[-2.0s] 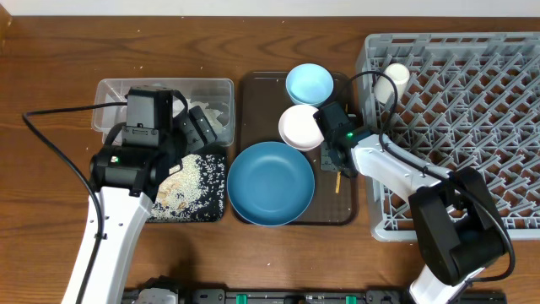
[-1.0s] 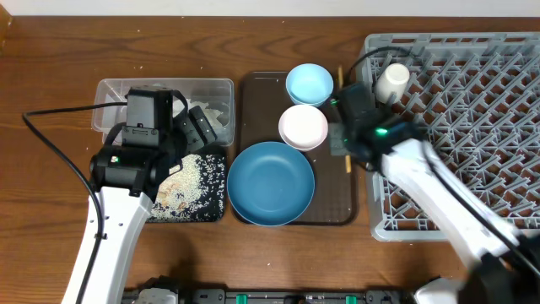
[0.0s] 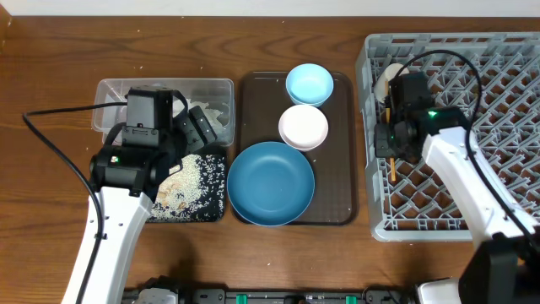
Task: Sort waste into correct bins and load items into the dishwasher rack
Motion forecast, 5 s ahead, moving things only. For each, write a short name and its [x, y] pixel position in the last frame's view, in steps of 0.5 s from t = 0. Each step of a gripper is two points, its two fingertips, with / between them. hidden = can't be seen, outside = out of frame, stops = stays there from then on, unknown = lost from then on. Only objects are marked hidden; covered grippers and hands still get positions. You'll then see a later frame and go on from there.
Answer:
pale pink bowl: [303, 127] [303, 127] [303, 127] [303, 127] hidden hidden hidden [342, 126] [386, 120] [386, 114] [383, 115]
robot's right gripper: [390, 146]/[390, 146] [385, 152]/[391, 152] [366, 131]/[374, 131] [285, 116]/[298, 113] [275, 131]/[288, 128] [279, 132]/[286, 130] [285, 131]/[285, 131] [318, 122]/[318, 122] [367, 114]/[367, 114] [373, 110]/[373, 110] [380, 116]/[380, 116]

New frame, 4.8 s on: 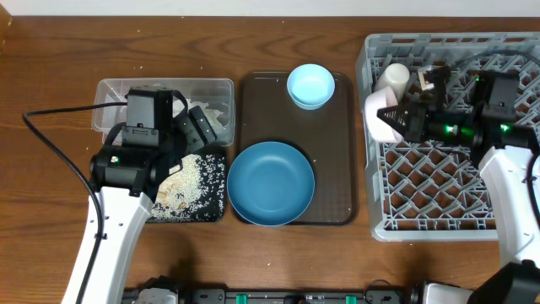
pale pink bowl: [383, 115] [381, 116] [380, 117] [391, 118] [404, 122] [417, 126] [418, 130] stops
robot's right gripper: [378, 113]/[378, 113] [385, 115]/[385, 115] [387, 122]/[387, 122] [400, 124]/[400, 124] [406, 130]/[406, 130] [429, 133]/[429, 133] [435, 137]/[436, 145] [456, 139]/[467, 150] [421, 137]/[439, 144] [398, 131]/[421, 133] [396, 130]/[412, 131]

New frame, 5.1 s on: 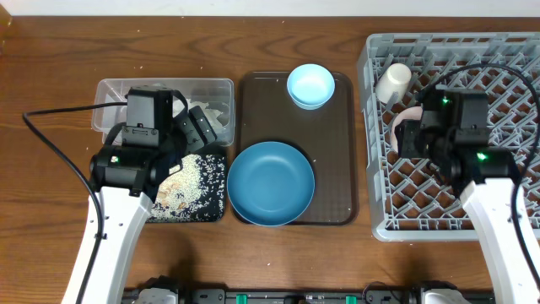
robot's right gripper: [396, 130]/[411, 130] [413, 132]/[423, 133] [415, 129]/[425, 130] [419, 133]/[430, 134] [427, 134]/[439, 136] [454, 108]/[488, 117] outside outside outside outside [530, 135]/[530, 135]

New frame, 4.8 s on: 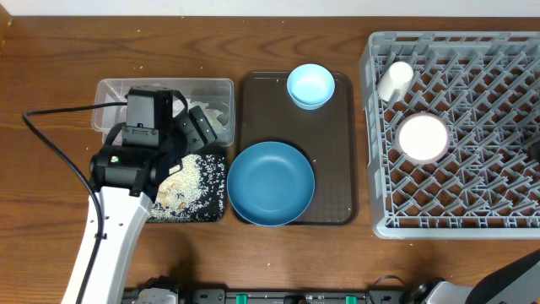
robot's right gripper: outside [441, 121]/[441, 121] [404, 114]/[404, 114] [383, 120]/[387, 119] [370, 128]/[380, 127] [371, 134]/[381, 133] [375, 138]/[381, 138] [378, 143]/[380, 143] [380, 141]/[381, 141] [377, 135]/[390, 134] [391, 108]/[412, 106]

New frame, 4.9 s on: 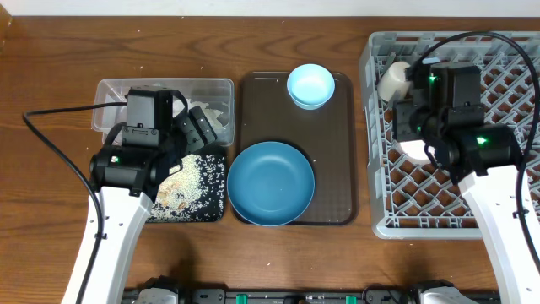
light blue bowl: [310, 86] [310, 86] [310, 86] [311, 86] [334, 87] [386, 68] [423, 56] [431, 65] [438, 72] [448, 68] [443, 68]
robot's right gripper: [394, 110]/[416, 108] [331, 89]/[348, 84] [295, 95]/[314, 87] [297, 108]/[310, 100] [303, 97]/[303, 97] [360, 64]/[360, 64] [448, 45]/[448, 45] [435, 64]/[435, 64] [449, 75]/[449, 75] [467, 68]/[467, 68] [448, 53]/[448, 53]

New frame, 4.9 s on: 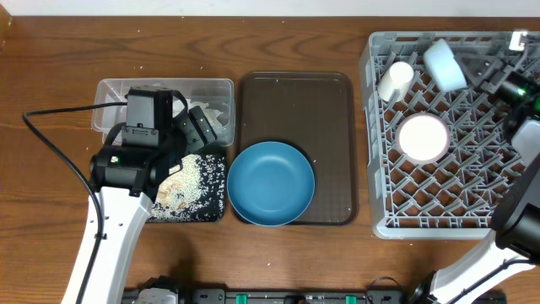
light blue bowl: [445, 66] [431, 77] [418, 87] [418, 87] [418, 87] [418, 87] [418, 87] [417, 87] [415, 87] hidden [429, 15]
robot's right gripper: [454, 54]/[454, 54] [426, 45]/[426, 45] [433, 34]/[433, 33] [431, 25]/[430, 28] [443, 53]/[446, 58] [455, 60]/[472, 66] [393, 84]/[412, 84] [380, 94]/[399, 93] [384, 101]/[391, 100] [389, 93]/[389, 93] [426, 25]/[426, 25]

